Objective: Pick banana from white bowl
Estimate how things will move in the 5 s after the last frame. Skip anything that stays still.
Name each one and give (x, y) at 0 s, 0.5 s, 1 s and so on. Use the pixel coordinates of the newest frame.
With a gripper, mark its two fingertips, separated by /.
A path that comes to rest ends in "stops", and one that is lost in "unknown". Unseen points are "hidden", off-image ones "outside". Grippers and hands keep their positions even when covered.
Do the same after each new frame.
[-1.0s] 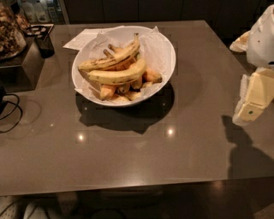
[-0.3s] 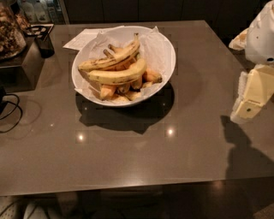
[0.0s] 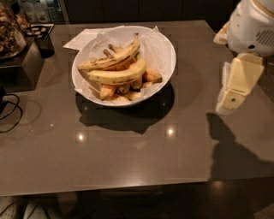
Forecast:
robot gripper with beige fingers: (221, 112)/(216, 41) (210, 109)/(201, 38) (199, 106)/(186, 34) (179, 97)/(167, 45) (163, 84)/(155, 61) (153, 83)/(144, 57) (143, 82)/(133, 53) (136, 81)/(124, 51) (132, 81)/(120, 52) (130, 81)/(119, 54) (129, 81)/(119, 56)

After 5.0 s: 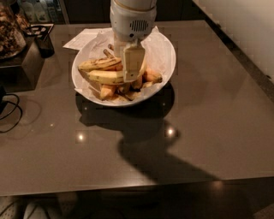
yellow banana: (120, 75) (120, 75) (120, 75) (120, 75) (120, 75) (120, 74) (120, 74) (127, 70) (130, 65) (129, 64) (114, 56)
robot gripper with beige fingers: (129, 81)/(119, 56) (128, 84)/(119, 62) (128, 87)/(120, 66) (128, 89)/(121, 69) (128, 89)/(121, 71) (127, 86)/(123, 73) (127, 86)/(123, 73) (133, 84)/(129, 70) (134, 80)/(131, 65) (133, 80)/(130, 64) (118, 73)/(116, 56)

